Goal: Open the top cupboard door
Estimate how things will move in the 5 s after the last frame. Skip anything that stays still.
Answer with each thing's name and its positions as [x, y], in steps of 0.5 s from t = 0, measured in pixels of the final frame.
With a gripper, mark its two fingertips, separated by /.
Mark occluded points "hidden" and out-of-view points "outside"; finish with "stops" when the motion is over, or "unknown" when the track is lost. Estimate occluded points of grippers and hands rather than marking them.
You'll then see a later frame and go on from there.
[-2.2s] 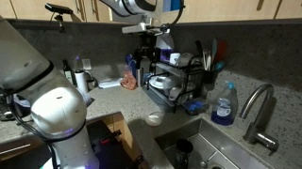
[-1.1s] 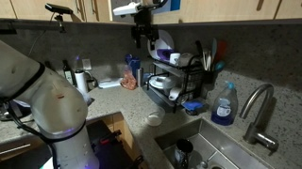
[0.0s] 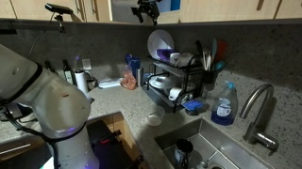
wooden cupboard door: [129, 11] [129, 11] [129, 11] [129, 11] [129, 11] [129, 11] [127, 11] [125, 11] [123, 11] [121, 11] [120, 11]
gripper: [156, 24]/[143, 22] [153, 15]/[142, 12] [143, 10]/[140, 9] [139, 9]/[139, 9] [139, 8]/[139, 8] outside outside outside outside outside outside

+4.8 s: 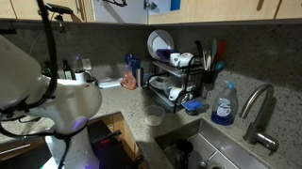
gripper: outside outside outside outside [95, 1]/[95, 1] [95, 1]/[95, 1] [93, 4]/[93, 4] [92, 5]/[92, 5] [99, 6]/[99, 6] [117, 9]/[117, 9] [129, 17]/[129, 17]

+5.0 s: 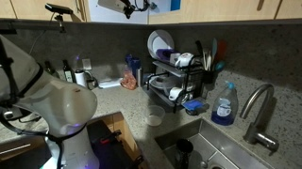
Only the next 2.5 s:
gripper: [129, 17]/[129, 17] [134, 26]/[134, 26] [132, 38]/[132, 38] [127, 56]/[127, 56] [123, 67]/[123, 67] [124, 72]/[123, 71]

